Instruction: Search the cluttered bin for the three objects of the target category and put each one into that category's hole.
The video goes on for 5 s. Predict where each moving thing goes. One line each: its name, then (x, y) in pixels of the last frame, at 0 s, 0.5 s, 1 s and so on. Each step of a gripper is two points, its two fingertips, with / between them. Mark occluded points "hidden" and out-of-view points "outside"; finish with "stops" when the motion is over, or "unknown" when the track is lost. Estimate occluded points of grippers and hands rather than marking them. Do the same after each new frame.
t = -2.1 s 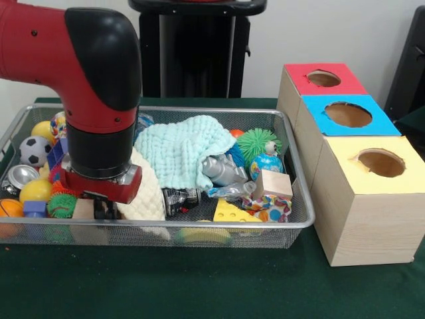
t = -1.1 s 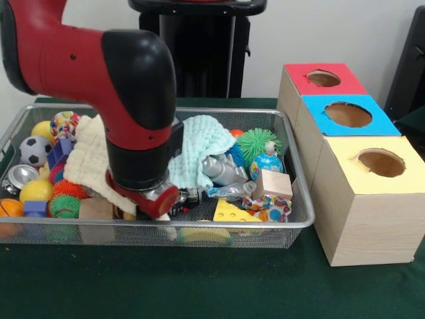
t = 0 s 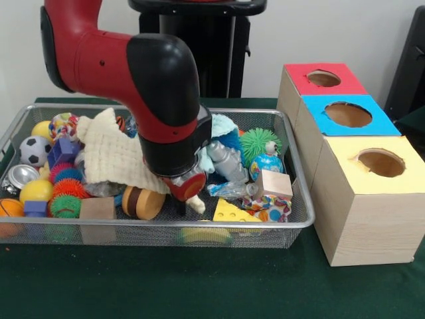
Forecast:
cream cloth: (122, 156) (114, 150) (110, 148) (110, 147) (115, 144) (114, 144) (108, 148) (103, 154) (102, 156) (102, 157) (105, 158)
mint green cloth: (195, 144) (196, 140) (196, 139) (197, 138) (201, 136) (201, 136) (198, 141) (192, 148) stops
wooden toy burger: (143, 201) (143, 199) (143, 197) (143, 197) (143, 197) (143, 197) (140, 201) (126, 214) (122, 215) stops
crushed red and black can: (191, 177) (187, 171) (183, 167) (183, 164) (183, 158) (183, 158) (180, 171) (170, 199) (172, 209) (173, 213) (173, 213)
silver toy figure: (227, 162) (227, 163) (227, 163) (228, 163) (228, 163) (228, 163) (226, 166) (222, 171) stops
wooden cube: (98, 220) (98, 220) (98, 220) (98, 220) (98, 220) (98, 220) (97, 220) (92, 221) (88, 221) stops
gripper: (176, 208)/(176, 208) (162, 187)/(162, 187) (164, 183)/(150, 167) (165, 176)/(151, 160) (176, 167)/(162, 152) (177, 165)/(163, 150) (162, 189)/(148, 173) (137, 224)/(124, 207) (137, 225)/(124, 207) (137, 224)/(124, 207) (137, 211)/(124, 194)

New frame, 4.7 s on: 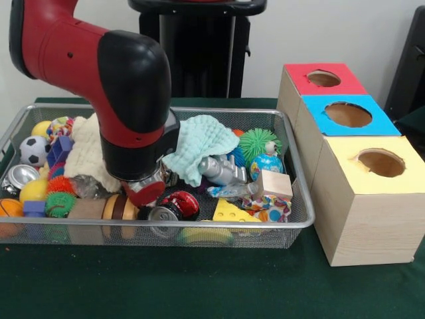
gripper: (137, 221)/(124, 203) (140, 205)/(126, 187) (145, 211)/(129, 192) (128, 239)/(113, 220) (131, 241)/(116, 223) (141, 226)/(124, 209) (141, 213)/(124, 195) (142, 203)/(125, 186) (136, 213)/(119, 197) stops

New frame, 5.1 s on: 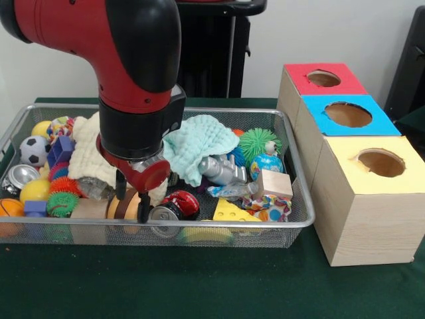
cream cloth: (110, 158) (111, 157) (114, 158) (114, 158) (116, 155) (117, 151) (118, 149) (118, 148) (121, 144) (142, 139) (151, 138)
mint green cloth: (191, 148) (191, 148) (193, 147) (193, 146) (193, 146) (194, 146) (195, 145) (197, 143) (199, 139) (203, 133) (203, 133)
wooden toy burger: (127, 211) (127, 211) (132, 208) (135, 206) (141, 203) (151, 198) (162, 194) (168, 191) (171, 185) (158, 196) (144, 208)
crushed red and black can: (173, 213) (173, 213) (174, 213) (174, 213) (176, 212) (182, 210) (188, 209) (186, 208) (187, 208) (184, 212) (182, 215)
silver toy figure: (222, 171) (222, 171) (222, 171) (222, 171) (222, 171) (222, 171) (222, 171) (223, 170) (224, 168) (231, 165) (234, 163)
gripper: (134, 216)/(117, 199) (142, 212)/(125, 197) (132, 223)/(114, 209) (122, 235)/(105, 222) (126, 225)/(110, 213) (147, 200)/(129, 188) (165, 196)/(146, 184) (162, 196)/(148, 181) (152, 179)/(144, 163) (192, 149)/(187, 133) (205, 162)/(200, 145)

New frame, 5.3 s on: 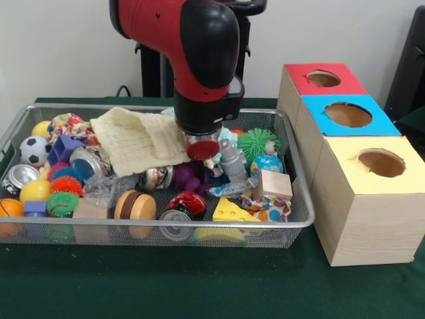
cream cloth: (145, 140) (136, 145) (127, 150) (127, 150) (128, 150) (129, 150) (132, 152) (133, 156) (120, 156) stops
mint green cloth: (201, 137) (194, 147) (187, 156) (187, 158) (188, 157) (193, 158) (197, 162) (191, 159) (179, 157) stops
crushed red and black can: (182, 215) (182, 215) (175, 218) (175, 219) (175, 219) (175, 218) (168, 217) stops
silver toy figure: (233, 162) (226, 171) (223, 174) (223, 175) (224, 174) stops
crushed silver can: (90, 162) (82, 159) (77, 153) (76, 152) (77, 152) (78, 153) (79, 153) (77, 152) (68, 148) (65, 145) (67, 144)
gripper: (193, 176)/(189, 160) (181, 194)/(176, 176) (167, 204)/(163, 186) (169, 204)/(165, 186) (170, 204)/(165, 186) (174, 198)/(169, 180) (172, 190)/(167, 172) (135, 185)/(132, 167) (82, 178)/(81, 159) (87, 170)/(84, 152) (105, 163)/(100, 145)

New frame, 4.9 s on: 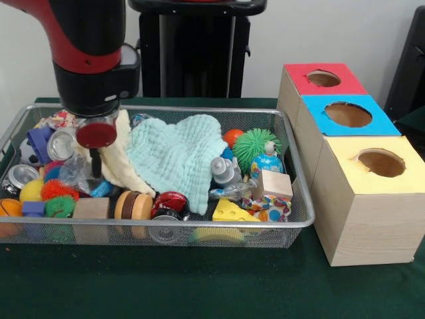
gripper: (93, 169)/(89, 151) (128, 149)/(120, 131) (131, 133)/(123, 115) (82, 148)/(78, 130) (104, 166)/(98, 147) (135, 165)/(128, 146) (144, 148)/(137, 130) (147, 154)/(140, 138) (143, 155)/(137, 139) (125, 153)/(120, 137) (119, 170)/(114, 153)

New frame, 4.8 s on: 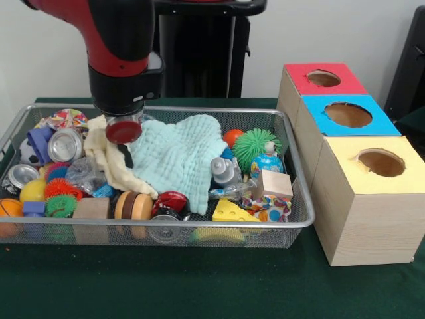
cream cloth: (114, 159) (116, 162) (116, 165) (116, 165) (115, 166) (116, 165) (126, 160) (138, 152) (124, 154) (131, 172) (160, 188)
wooden toy burger: (133, 215) (142, 215) stops
crushed red and black can: (169, 217) (178, 215) stops
gripper: (118, 163)/(113, 146) (126, 182)/(120, 165) (126, 190)/(120, 172) (126, 189)/(120, 172) (120, 184)/(116, 170) (113, 169)/(113, 169) (130, 152)/(130, 152) (152, 126)/(152, 126) (124, 131)/(124, 131) (130, 151)/(130, 151) (164, 172)/(164, 172)

